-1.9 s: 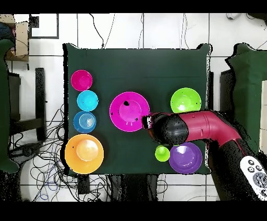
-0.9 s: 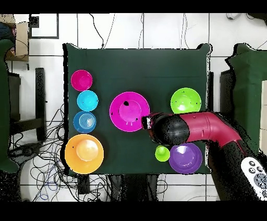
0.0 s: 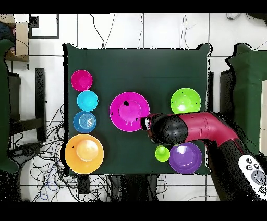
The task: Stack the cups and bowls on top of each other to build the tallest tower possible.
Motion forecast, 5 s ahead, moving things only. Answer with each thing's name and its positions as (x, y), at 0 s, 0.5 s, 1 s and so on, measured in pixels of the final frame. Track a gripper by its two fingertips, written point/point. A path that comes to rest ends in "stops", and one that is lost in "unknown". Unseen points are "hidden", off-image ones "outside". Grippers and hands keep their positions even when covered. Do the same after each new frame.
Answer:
gripper: (147, 120)/(156, 119) (145, 121)/(154, 120) (143, 120)/(152, 119) (144, 121)/(152, 120) (143, 125)/(151, 124) (139, 126)/(147, 125) (138, 127)/(146, 126) (136, 129)/(144, 129) (135, 132)/(143, 131) (138, 132)/(145, 132) (139, 131)/(147, 130)

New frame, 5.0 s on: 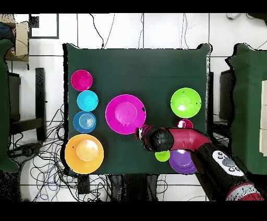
gripper: (139, 130)/(147, 130) (142, 126)/(149, 126) (145, 120)/(153, 121) (141, 116)/(149, 116) (134, 116)/(142, 116) (131, 119)/(138, 119) (133, 120)/(141, 120) (134, 121)/(142, 121) (136, 123)/(144, 124) (135, 124)/(142, 125) (134, 124)/(141, 124)

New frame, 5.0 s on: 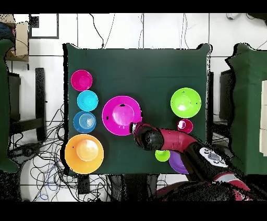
large magenta bowl: (122, 115) (123, 117) (123, 117) (122, 117) (127, 121) (134, 123) (141, 121) (149, 114) (153, 107) (155, 105) (158, 106)
gripper: (134, 124)/(141, 124) (138, 123)/(139, 123) (138, 123)/(139, 123) (138, 122)/(139, 122) (144, 125)/(145, 125) (151, 125)/(151, 125) (154, 122)/(154, 122) (163, 115)/(163, 115) (168, 109)/(168, 109) (170, 107)/(170, 107) (175, 108)/(175, 108)

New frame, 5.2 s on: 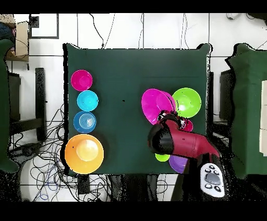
large magenta bowl: (159, 107) (151, 110) (143, 109) (136, 109) (130, 112) (123, 112) (120, 110) (121, 111) (123, 113) (123, 115) (125, 114)
gripper: (176, 111)/(176, 111) (168, 113)/(168, 113) (158, 111)/(158, 111) (155, 112)/(155, 112) (148, 117)/(148, 117) (139, 120)/(139, 120) (135, 118)/(135, 118) (137, 119)/(137, 119) (139, 119)/(139, 119) (140, 120)/(140, 120) (142, 120)/(142, 120)

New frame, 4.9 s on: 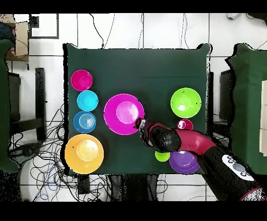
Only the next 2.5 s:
large magenta bowl: (124, 114) (128, 113) (130, 112) stops
gripper: (141, 120)/(141, 120) (145, 119)/(145, 119) (147, 118)/(148, 118) (144, 113)/(151, 116) (144, 112)/(151, 115) (154, 108)/(162, 110)

